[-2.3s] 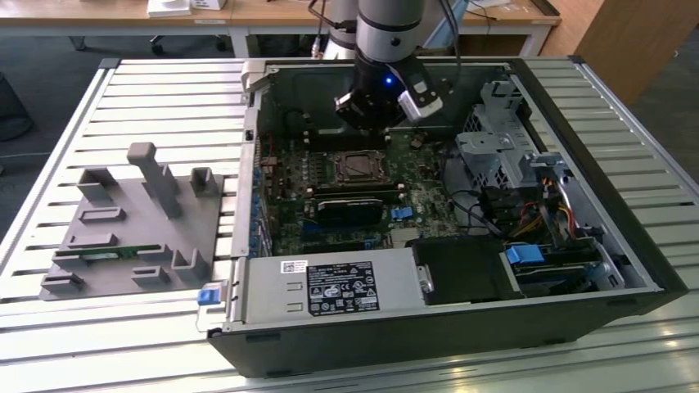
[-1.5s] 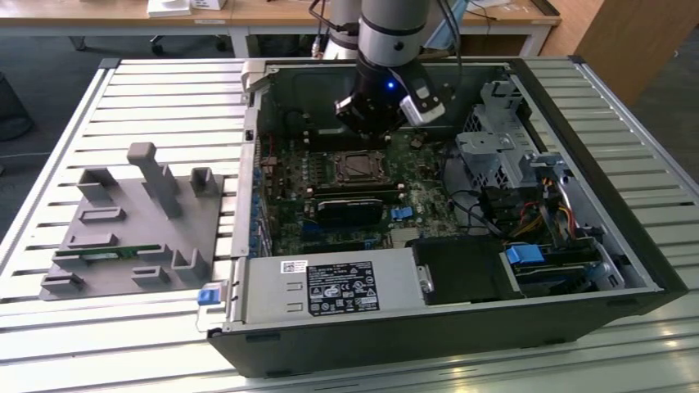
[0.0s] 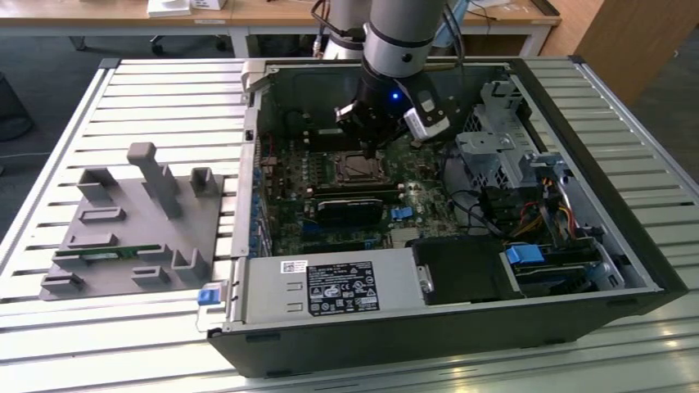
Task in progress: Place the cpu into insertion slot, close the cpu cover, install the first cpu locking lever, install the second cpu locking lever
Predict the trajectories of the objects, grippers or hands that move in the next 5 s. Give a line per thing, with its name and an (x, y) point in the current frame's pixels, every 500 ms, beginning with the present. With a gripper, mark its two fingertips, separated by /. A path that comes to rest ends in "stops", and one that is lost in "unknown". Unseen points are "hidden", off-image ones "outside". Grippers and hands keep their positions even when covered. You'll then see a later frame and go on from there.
gripper: (368, 162)/(368, 162) (368, 161)/(368, 161) (369, 164)/(368, 164) (370, 167)/(369, 168) (368, 165)/(368, 166) (369, 167)/(368, 167) (370, 172)/(369, 172) (370, 176)/(369, 176) (367, 179)/(367, 179) (356, 181)/(356, 181) (354, 184)/(354, 184)

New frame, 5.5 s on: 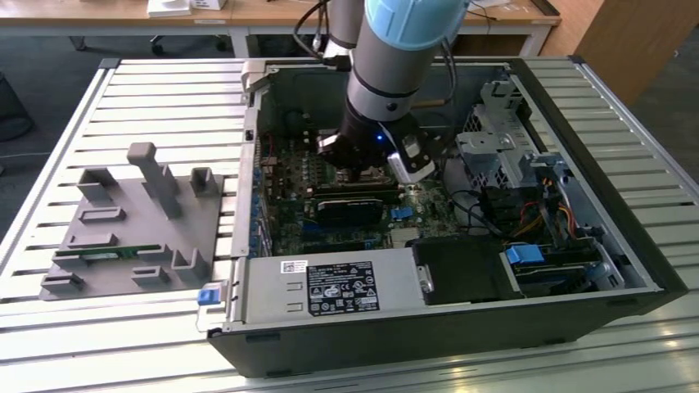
gripper: (353, 184)/(353, 184) (348, 184)/(348, 185) (346, 187)/(346, 187) (346, 190)/(345, 190) (345, 191)/(345, 191) (344, 192)/(343, 192) stops

